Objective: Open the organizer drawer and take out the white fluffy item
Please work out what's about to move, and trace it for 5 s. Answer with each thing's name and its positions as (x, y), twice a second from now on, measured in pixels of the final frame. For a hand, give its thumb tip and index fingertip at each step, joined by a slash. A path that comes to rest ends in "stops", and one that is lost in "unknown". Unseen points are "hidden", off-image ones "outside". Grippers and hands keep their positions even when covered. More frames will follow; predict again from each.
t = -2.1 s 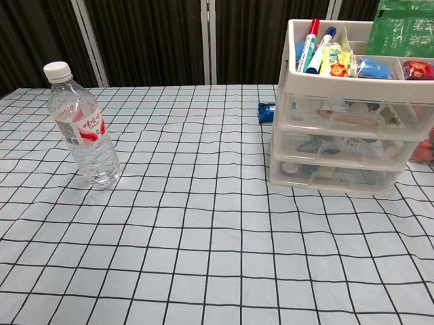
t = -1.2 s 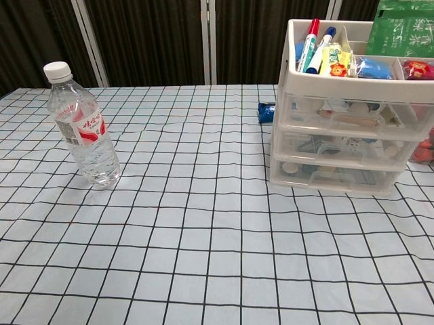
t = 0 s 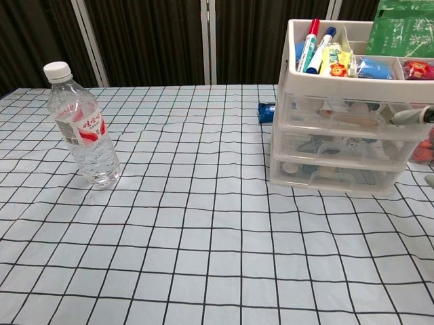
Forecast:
right robot hand: (426, 178)/(392, 120) (383, 178)/(355, 128) (366, 171)/(344, 127) (358, 165)/(341, 124) (353, 160)/(338, 122) (350, 154)/(335, 120) (351, 159)/(332, 124) (363, 165)/(337, 125) (366, 169)/(343, 126) (354, 166)/(339, 127) (341, 169)/(328, 129)

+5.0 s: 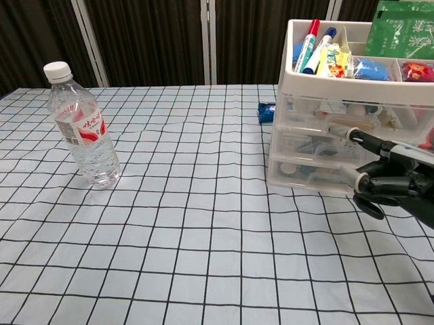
white plastic drawer organizer: (351, 108) (350, 109) (344, 114) (341, 122) (338, 130) stops
clear plastic drawer: (352, 116) (350, 117) (340, 124) (337, 134) (335, 147) (337, 153) (337, 154) (337, 154) (337, 154) (338, 155) (340, 163)
white fluffy cotton ball: (307, 102) (304, 102) (292, 105) (286, 115) (280, 128) (282, 134) (283, 135) (283, 135) (283, 135) (283, 137) (285, 144)
right robot hand: (341, 169)/(328, 129) (332, 167)/(322, 127) (324, 167)/(306, 133) (327, 183)/(303, 144) (333, 202)/(302, 158) (345, 215)/(307, 172) (354, 223)/(310, 175) (372, 208)/(330, 155) (394, 192)/(353, 134) (399, 195)/(355, 148) (401, 190)/(362, 162)

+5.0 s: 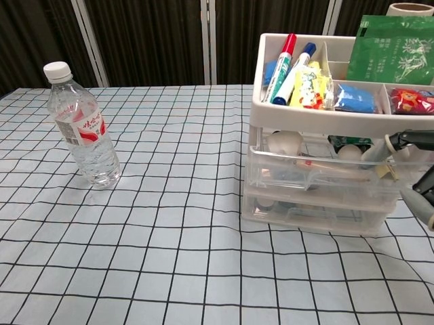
clear plastic drawer: (340, 163) (342, 172) (345, 181) (349, 187) (352, 194) (356, 201) (360, 210) (363, 213) stops
white fluffy cotton ball: (285, 144) (286, 155) (289, 168) (295, 177) (302, 187) (309, 198) (319, 211) (326, 215) stops
right robot hand: (401, 190)/(362, 162) (412, 207)/(369, 179) (426, 221)/(380, 193) (433, 231)/(394, 201) (433, 240)/(410, 208) (433, 251)/(425, 217) outside outside outside outside outside

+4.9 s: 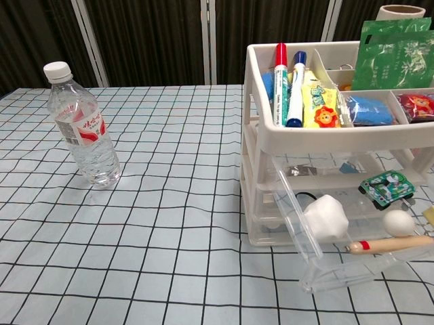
white fluffy cotton ball: (325, 219) (325, 219) (325, 219) (325, 219) (325, 219) (325, 219) (325, 219) (325, 219) (328, 222) (333, 229) (336, 230)
right robot hand: outside outside outside (433, 193)/(433, 159) (421, 201)/(395, 166) (378, 207)/(349, 175) (354, 219)/(321, 187) (342, 221)/(311, 190) (347, 229)/(308, 194) (344, 236)/(324, 213) (341, 236)/(334, 219)

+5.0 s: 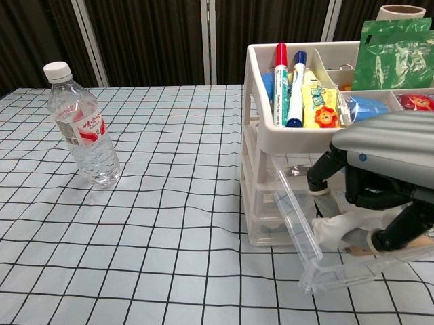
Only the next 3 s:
white fluffy cotton ball: (336, 230) (353, 181) (406, 90) hidden hidden hidden (431, 200)
right robot hand: (341, 236)/(334, 219) (357, 187)/(352, 171) (415, 97)/(411, 76) outside outside outside outside

